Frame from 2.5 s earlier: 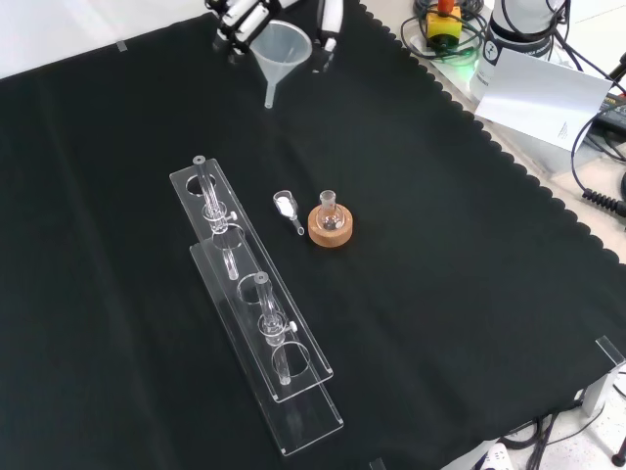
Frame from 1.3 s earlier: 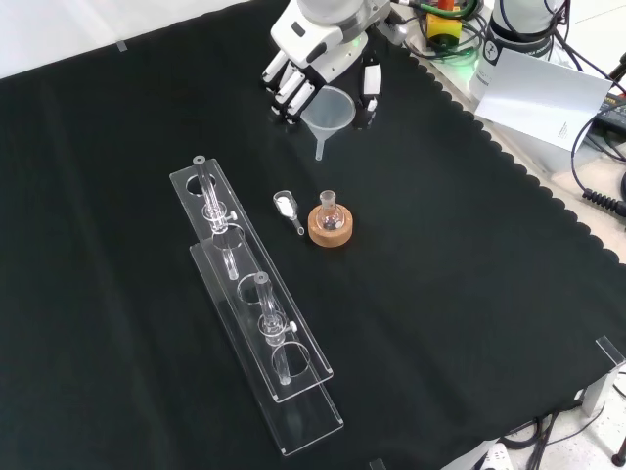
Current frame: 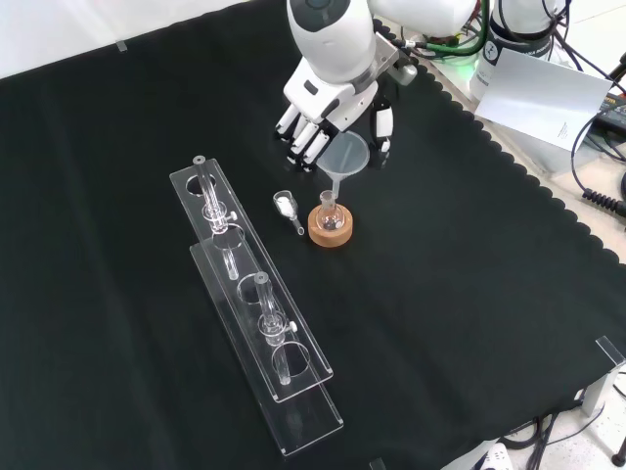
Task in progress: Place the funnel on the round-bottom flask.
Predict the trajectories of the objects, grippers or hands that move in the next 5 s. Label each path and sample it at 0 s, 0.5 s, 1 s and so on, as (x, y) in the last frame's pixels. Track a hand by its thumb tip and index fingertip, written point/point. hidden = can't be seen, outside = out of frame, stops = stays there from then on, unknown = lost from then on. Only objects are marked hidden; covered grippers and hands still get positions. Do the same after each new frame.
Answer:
translucent plastic funnel: (342, 160) (337, 153) (335, 154) (335, 156) (335, 159) (332, 164) (331, 166) stops
white five-fingered robot hand: (377, 165)/(311, 173) (372, 161)/(304, 166) (369, 162)/(302, 168) (369, 163)/(301, 169) (369, 166)/(301, 173) (366, 169)/(297, 177) (364, 172)/(295, 180) stops

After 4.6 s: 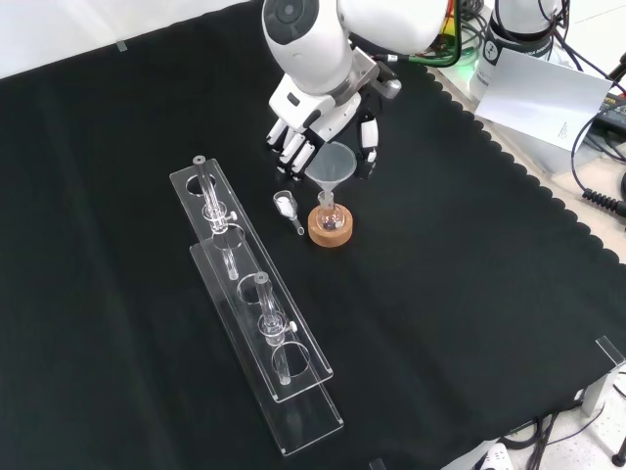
white five-fingered robot hand: (362, 176)/(296, 182) (362, 176)/(297, 183) (363, 177)/(297, 185) (363, 177)/(297, 186) (365, 174)/(295, 184) (366, 172)/(293, 182) (361, 161)/(288, 170) (351, 144)/(284, 152) (341, 132)/(294, 140) (340, 136)/(298, 144) (341, 143)/(300, 151)

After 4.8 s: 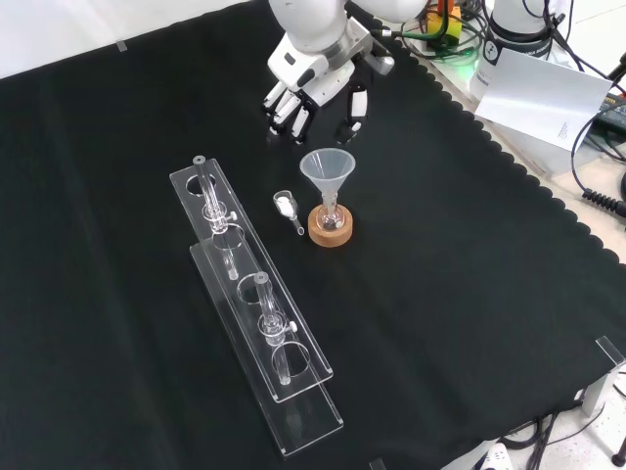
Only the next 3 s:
white five-fingered robot hand: (340, 141)/(299, 149) (342, 147)/(301, 154) (344, 153)/(303, 160) (344, 154)/(303, 162) (344, 155)/(304, 163) (347, 155)/(309, 162) (349, 157)/(311, 163)

